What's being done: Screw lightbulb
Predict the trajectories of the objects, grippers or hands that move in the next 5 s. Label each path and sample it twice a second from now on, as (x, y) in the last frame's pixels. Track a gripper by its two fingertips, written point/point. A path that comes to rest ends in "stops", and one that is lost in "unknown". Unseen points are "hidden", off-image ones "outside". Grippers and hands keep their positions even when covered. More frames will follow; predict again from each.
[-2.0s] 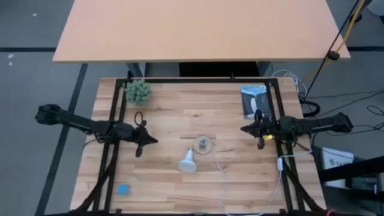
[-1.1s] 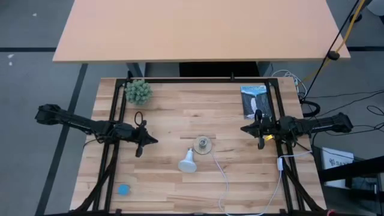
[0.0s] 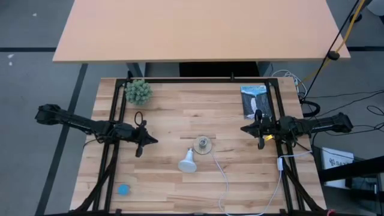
robot's left gripper: (158, 142)/(158, 142) (158, 142)/(158, 142) (158, 142)/(158, 142) (158, 142)/(158, 142) (158, 139)/(158, 139) (159, 143)/(159, 143) (171, 141)/(171, 141) (177, 143)/(177, 147) (178, 141)/(178, 147) (178, 145)/(177, 151) (181, 142)/(180, 148)

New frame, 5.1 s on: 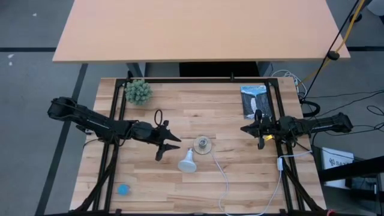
white lightbulb: (188, 162) (188, 162) (188, 162) (188, 162) (188, 162) (188, 162) (188, 162) (188, 162) (188, 162) (192, 163) (196, 164)
robot's left gripper: (181, 141)/(180, 147) (181, 134)/(181, 142) (182, 129)/(182, 138) (182, 129)/(183, 137) (181, 127)/(182, 139) (173, 128)/(172, 140) (179, 148)/(175, 160) (177, 150)/(175, 162) (187, 142)/(181, 153) (192, 148)/(184, 158) (195, 151)/(187, 161)

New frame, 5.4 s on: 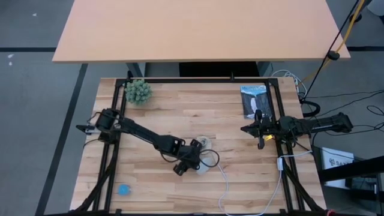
white lightbulb: (200, 164) (205, 163) (209, 161) (211, 156) (203, 137) (194, 118) (197, 118) (202, 121) (205, 122) (205, 121) (206, 126)
robot's left gripper: (199, 156)/(192, 167) (197, 159)/(194, 167) (197, 160)/(196, 166) (213, 153)/(213, 159) (211, 134)/(211, 140) (194, 115)/(195, 120) (207, 122)/(208, 127) (208, 122)/(209, 128) (207, 123)/(208, 129) (207, 120)/(208, 126) (208, 127)/(208, 133)
robot's right gripper: (240, 129)/(240, 129) (240, 129)/(240, 129) (240, 129)/(240, 129) (240, 129)/(240, 129) (240, 129)/(240, 129) (240, 129)/(240, 129) (240, 129)/(240, 129) (240, 129)/(240, 129) (238, 125)/(238, 124) (228, 125)/(229, 123) (217, 129)/(219, 125)

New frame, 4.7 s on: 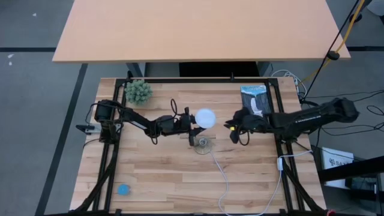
white lightbulb: (205, 121) (206, 128) (206, 129) (206, 136) stops
robot's left gripper: (207, 121)/(208, 127) (208, 128)/(208, 134) (207, 129)/(208, 135) (210, 138)/(210, 144) (211, 138)/(211, 144) (207, 137)/(207, 143) stops
robot's right gripper: (224, 125)/(226, 123) (213, 135)/(215, 128) (210, 134)/(211, 126) (210, 142)/(210, 133) stops

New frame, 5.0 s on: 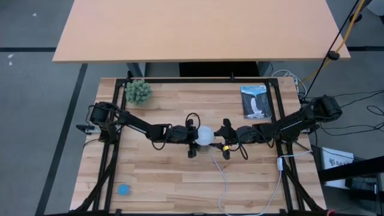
robot's right gripper: (209, 144)/(209, 136) (209, 144)/(210, 136) (209, 144)/(209, 136) (209, 144)/(209, 136) (209, 144)/(210, 136) (210, 145)/(211, 136) (211, 144)/(212, 137) (208, 139)/(208, 139) (208, 150)/(208, 150) (207, 140)/(207, 140) (207, 144)/(207, 144)

